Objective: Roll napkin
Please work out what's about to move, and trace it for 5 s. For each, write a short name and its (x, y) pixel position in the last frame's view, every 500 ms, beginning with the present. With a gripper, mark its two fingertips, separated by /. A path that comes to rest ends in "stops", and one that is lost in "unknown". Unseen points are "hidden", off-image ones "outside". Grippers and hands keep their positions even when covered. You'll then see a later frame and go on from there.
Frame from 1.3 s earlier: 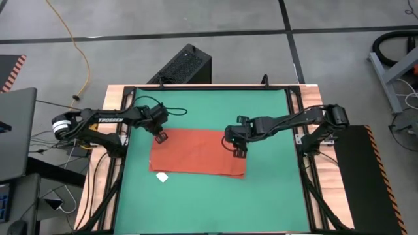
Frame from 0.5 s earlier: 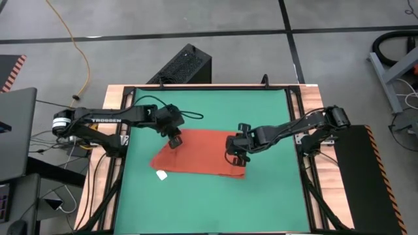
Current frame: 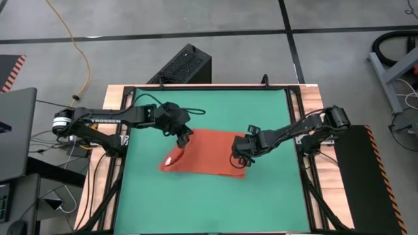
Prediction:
orange cloth napkin: (205, 153) (210, 152) (215, 151) (219, 150) (221, 151) stops
robot's left gripper: (194, 132)/(194, 132) (202, 127)/(202, 127) (205, 124)/(205, 124) (215, 125)/(215, 125) (221, 130)/(221, 130) (224, 129)/(224, 129) (224, 130)/(224, 130) (229, 134)/(229, 134) (240, 138)/(240, 138) (244, 142)/(244, 142) (244, 144)/(244, 148)

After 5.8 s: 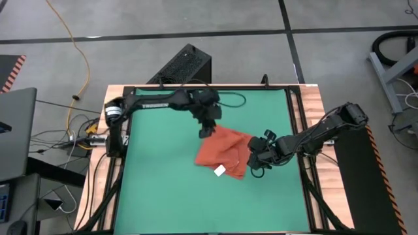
robot's left gripper: (216, 127)/(216, 132) (217, 119)/(218, 123) (215, 128)/(215, 129) (217, 132)/(217, 132) (200, 127)/(200, 127) (197, 148)/(197, 148) (195, 143)/(195, 143) (194, 139)/(195, 142) (197, 141)/(197, 144) (194, 145)/(194, 148) (193, 146)/(193, 146)
robot's right gripper: (249, 149)/(253, 143) (249, 149)/(252, 143) (247, 148)/(251, 142) (247, 148)/(251, 143) (245, 151)/(250, 146) (239, 166)/(242, 160) (220, 173)/(223, 167) (221, 173)/(225, 167) (224, 173)/(228, 167) stops

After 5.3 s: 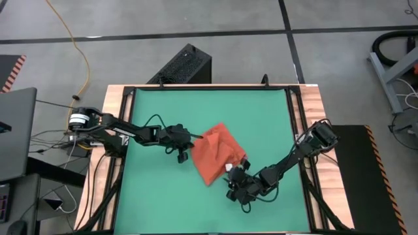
orange cloth napkin: (217, 153) (216, 155) (208, 150) (206, 149) (206, 149) (206, 149) (204, 151) (201, 154) (201, 152) (203, 145) (203, 142)
robot's left gripper: (195, 145)/(195, 145) (195, 152)/(195, 152) (194, 161)/(194, 161) (194, 162)/(194, 162) (194, 162)/(194, 162) (194, 162)/(194, 162) (194, 163)/(194, 163) (193, 162)/(193, 162) (183, 145)/(183, 145) (187, 147)/(187, 147) (188, 142)/(188, 142)
robot's right gripper: (222, 179)/(225, 173) (222, 174)/(225, 168) (223, 155)/(227, 150) (231, 172)/(235, 166) (228, 173)/(232, 168) (225, 171)/(229, 165) (223, 167)/(224, 167) (226, 159)/(226, 159) (229, 142)/(229, 142) (220, 141)/(222, 138) (221, 135)/(224, 127)

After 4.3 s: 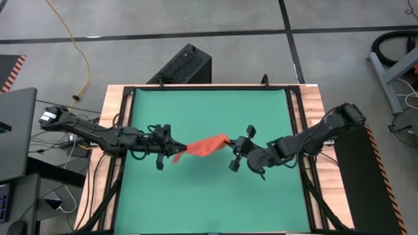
orange cloth napkin: (203, 146) (203, 143) (194, 147) (191, 147) (202, 135) (195, 136) (195, 136) (199, 141) (208, 153) (219, 162) (220, 164)
robot's left gripper: (187, 147)/(187, 147) (187, 145)/(187, 145) (188, 142)/(188, 142) (188, 129)/(188, 129) (188, 122)/(188, 122) (191, 124)/(191, 124) (191, 125)/(191, 125) (192, 127)/(192, 127) (192, 142)/(192, 142) (189, 157)/(189, 157) (196, 159)/(195, 162)
robot's right gripper: (224, 140)/(224, 140) (219, 138)/(221, 132) (225, 130)/(228, 123) (214, 151)/(217, 143) (201, 149)/(205, 143) (198, 141)/(203, 137) (198, 139)/(204, 134) (203, 136)/(204, 136) (213, 140)/(213, 140) (224, 147)/(224, 147) (224, 149)/(225, 149)

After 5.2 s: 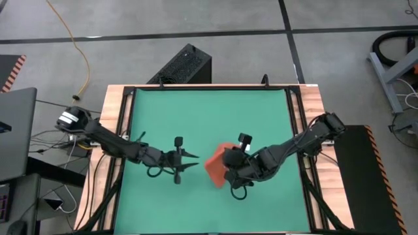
robot's left gripper: (199, 157)/(199, 162) (202, 157)/(202, 162) (201, 157)/(202, 162) (201, 157)/(202, 162) (208, 160)/(209, 165) (209, 158)/(210, 164) (207, 159)/(209, 164) (204, 154)/(206, 159) (199, 148)/(201, 152) (200, 152)/(202, 157) (203, 166)/(203, 171)

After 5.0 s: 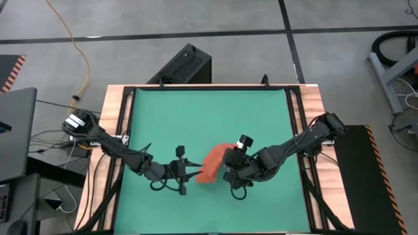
orange cloth napkin: (216, 163) (216, 163) (216, 163) (216, 163) (215, 163) (213, 162) (210, 163) (207, 163) stops
robot's left gripper: (203, 166)/(203, 171) (207, 167)/(207, 171) (208, 168)/(208, 172) (212, 170)/(212, 175) (211, 167)/(211, 169) (208, 165)/(208, 165) (203, 158)/(203, 158) (200, 154)/(200, 154) (200, 151)/(200, 151) (204, 146)/(204, 146) (204, 144)/(204, 144)
robot's right gripper: (224, 154)/(225, 150) (223, 153)/(225, 150) (223, 154)/(225, 150) (224, 155)/(225, 152) (223, 155)/(225, 152) (224, 155)/(225, 152) (224, 156)/(226, 153) (225, 160)/(227, 157) (212, 189)/(213, 186) (217, 192)/(217, 189) (213, 176)/(215, 174)

